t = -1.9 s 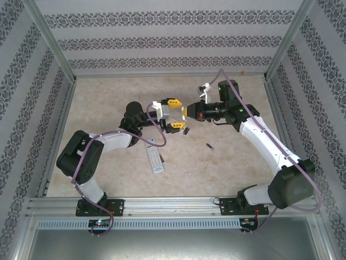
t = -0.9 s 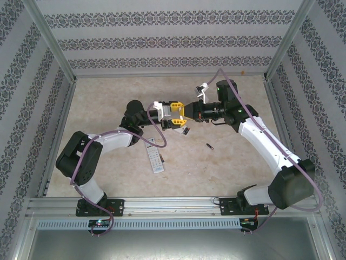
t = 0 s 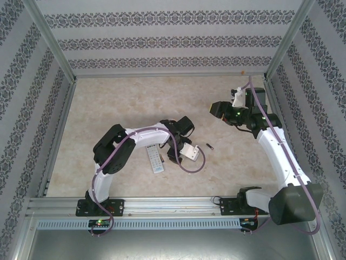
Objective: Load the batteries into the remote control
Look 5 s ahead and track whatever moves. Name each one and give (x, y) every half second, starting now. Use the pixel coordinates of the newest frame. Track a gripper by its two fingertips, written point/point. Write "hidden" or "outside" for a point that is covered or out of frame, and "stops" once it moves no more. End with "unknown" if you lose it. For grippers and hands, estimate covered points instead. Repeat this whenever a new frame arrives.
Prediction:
robot's left gripper: (187, 150)/(181, 161) (167, 112)/(176, 129) (137, 114)/(148, 110) (135, 113)/(147, 111) stops
robot's right gripper: (210, 110)/(216, 114) (195, 121)/(209, 118) (173, 158)/(186, 150) (177, 158)/(186, 152) (177, 158)/(187, 149) (181, 153)/(187, 147) (183, 128)/(189, 122) (183, 134)/(189, 127) stops

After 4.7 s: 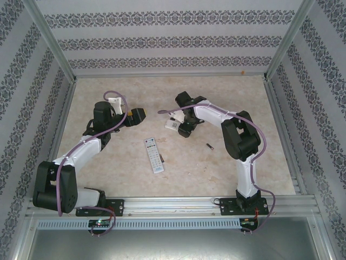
robot's left gripper: (133, 113)/(145, 111) (133, 113)/(145, 112) (152, 119)/(165, 120) (162, 124)/(172, 125) (163, 126)/(171, 128) (164, 126)/(171, 128) (164, 126)/(171, 128) (164, 126)/(171, 128) (163, 125)/(173, 127) (144, 118)/(155, 114) (142, 119)/(153, 115)
robot's right gripper: (185, 133)/(190, 125) (185, 134)/(190, 125) (189, 124)/(200, 118) (193, 127)/(201, 129) (187, 125)/(194, 127) (187, 123)/(193, 125) (187, 122)/(195, 123) (188, 126)/(192, 127) (184, 126)/(191, 127) (179, 126)/(190, 117) (179, 132)/(185, 124)

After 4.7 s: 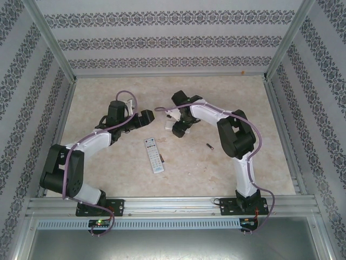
short white remote control: (178, 127) (171, 122) (165, 116) (156, 114) (142, 115) (120, 119) stops
long white remote control: (154, 155) (154, 155) (154, 155) (154, 155) (154, 155) (154, 155) (154, 155) (154, 155) (153, 156) (155, 142) (155, 120)
robot's left gripper: (143, 120)/(154, 116) (142, 119)/(153, 115) (144, 121)/(154, 115) (152, 116)/(156, 111) (148, 113)/(150, 112) (113, 112)/(116, 113) (115, 113)/(124, 115) (117, 102)/(130, 99) (119, 118)/(131, 113) (122, 116)/(134, 110) (142, 115)/(150, 109)
robot's right gripper: (179, 134)/(187, 124) (179, 135)/(186, 126) (172, 130)/(178, 126) (159, 127)/(165, 124) (155, 125)/(166, 121) (175, 119)/(189, 118) (171, 128)/(187, 127) (154, 158)/(170, 153) (152, 169)/(164, 164) (154, 166)/(162, 162) (149, 141)/(157, 139)

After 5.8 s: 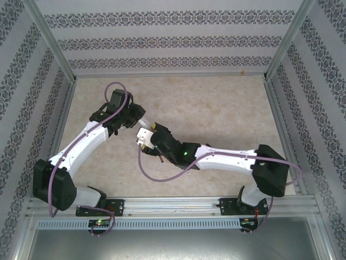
long white remote control: (142, 120) (145, 112) (147, 103) (150, 95) (154, 99) (157, 103) (157, 105) (157, 107) (157, 103) (161, 101) (168, 103)
narrow white battery cover: hidden hidden hidden (158, 105) (160, 109) (162, 113) (161, 116) (161, 118) (166, 127) (173, 145) (176, 155)
robot's left gripper: (141, 115)/(143, 113) (135, 115)/(145, 104) (143, 87)/(149, 81) (154, 80)/(153, 80) (157, 86)/(159, 87) (161, 89)/(164, 91) (161, 90)/(163, 91) (160, 93)/(163, 94) (161, 88)/(164, 90) (165, 87)/(167, 89) (171, 92)/(173, 92)
robot's right gripper: (145, 142)/(153, 128) (149, 129)/(152, 125) (164, 102)/(167, 101) (155, 104)/(156, 103) (165, 105)/(175, 113) (162, 107)/(171, 118) (162, 108)/(170, 118) (161, 111)/(170, 121) (180, 122)/(192, 132) (169, 121)/(185, 113) (162, 111)/(170, 103)

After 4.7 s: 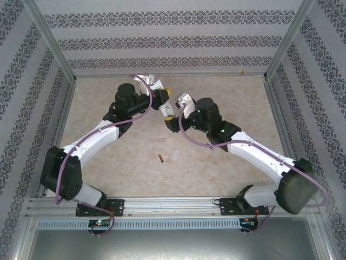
long white remote control: (164, 101) (170, 104) (184, 128) (188, 135) stops
black battery: (210, 146) (210, 146) (210, 146) (210, 146) (210, 146) (210, 146) (203, 145) (196, 144) (191, 144) hidden hidden
robot's left gripper: (168, 90)/(170, 90) (170, 91)/(174, 91) (151, 103)/(165, 103) (151, 108)/(164, 108) stops
robot's right gripper: (167, 118)/(180, 106) (164, 109)/(170, 104) (181, 131)/(188, 129) (183, 136)/(195, 134) (198, 127)/(210, 126) (206, 146)/(217, 144) (208, 147)/(208, 147) (192, 140)/(192, 140) (190, 144)/(193, 143) stops

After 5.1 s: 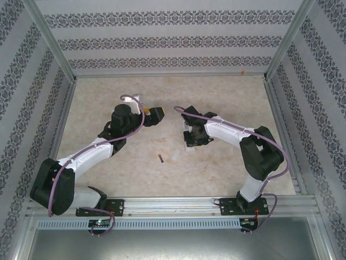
red and black battery: (161, 158) (161, 158) (161, 158) (161, 158) (161, 158) (161, 158) hidden hidden hidden hidden (189, 142)
robot's left gripper: (150, 109)/(163, 109) (150, 110)/(163, 109) (149, 110)/(163, 109) (129, 114)/(143, 110) (128, 118)/(142, 113) (127, 119)/(141, 114) (140, 121)/(151, 118) (146, 120)/(157, 117) stops
robot's right gripper: (190, 144)/(193, 144) (191, 144)/(193, 144) (191, 140)/(194, 139) (168, 153)/(173, 151) (157, 156)/(162, 154) (159, 157)/(160, 157) (177, 131)/(178, 131) (189, 135)/(191, 135) (188, 136)/(189, 136) (187, 139)/(191, 138) (188, 130)/(191, 130)

